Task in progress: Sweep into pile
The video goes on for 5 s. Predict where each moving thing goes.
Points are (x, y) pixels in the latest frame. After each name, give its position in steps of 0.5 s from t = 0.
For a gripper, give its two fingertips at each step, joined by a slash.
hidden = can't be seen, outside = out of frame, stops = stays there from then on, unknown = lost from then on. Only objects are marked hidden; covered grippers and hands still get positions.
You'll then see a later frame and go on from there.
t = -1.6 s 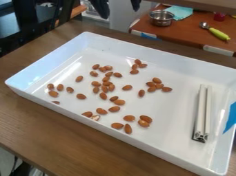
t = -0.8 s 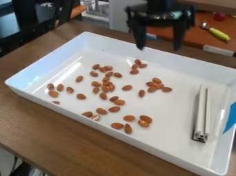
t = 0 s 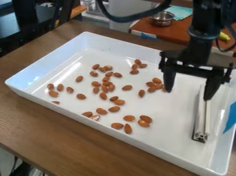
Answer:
silver aluminium bar: (202, 113) (202, 113) (202, 113) (199, 112) (182, 108) (149, 102) (117, 98) (90, 86) (66, 75) (71, 68) (131, 76)
brown almonds: (112, 92) (112, 92) (112, 92) (112, 92) (112, 92) (108, 91) (101, 89) (86, 85) (73, 81) stops
black robot gripper: (169, 92)/(206, 100) (175, 102)/(213, 109) (181, 111)/(219, 118) (185, 118)/(213, 123) (172, 116)/(190, 120) (138, 109)/(154, 113) (103, 105)/(117, 111) (77, 92)/(89, 98) (53, 80)/(66, 86) (60, 74)/(73, 80) (120, 82)/(137, 87)

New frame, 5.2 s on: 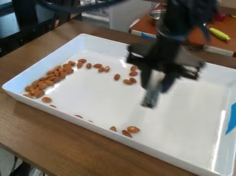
silver aluminium bar: (157, 82) (154, 104) (148, 117) (132, 113) (102, 102) (81, 93) (68, 89) (97, 67) (152, 65) (163, 79) (165, 85)
brown almonds: (72, 82) (72, 82) (71, 82) (70, 81) (67, 80) (65, 79) (62, 80) stops
black robot gripper: (144, 88)/(163, 93) (140, 111)/(159, 118) (134, 124)/(152, 132) (120, 119)/(136, 127) (92, 107)/(105, 115) (70, 97)/(82, 105) (56, 93)/(68, 100) (88, 75)/(103, 80) (142, 73)/(159, 78) (152, 86)/(168, 91) (155, 91)/(170, 97)

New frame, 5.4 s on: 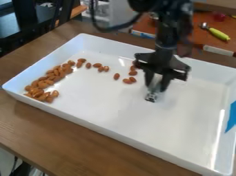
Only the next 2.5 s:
silver aluminium bar: (157, 79) (114, 70) (85, 69) (73, 67) (121, 81) (181, 99)
brown almonds: (64, 78) (62, 77) (58, 76) (55, 76) stops
black robot gripper: (148, 87)/(162, 92) (106, 77)/(120, 80) (77, 77)/(90, 79) (65, 72)/(80, 76) (111, 85)/(128, 90) (169, 103)/(188, 109)

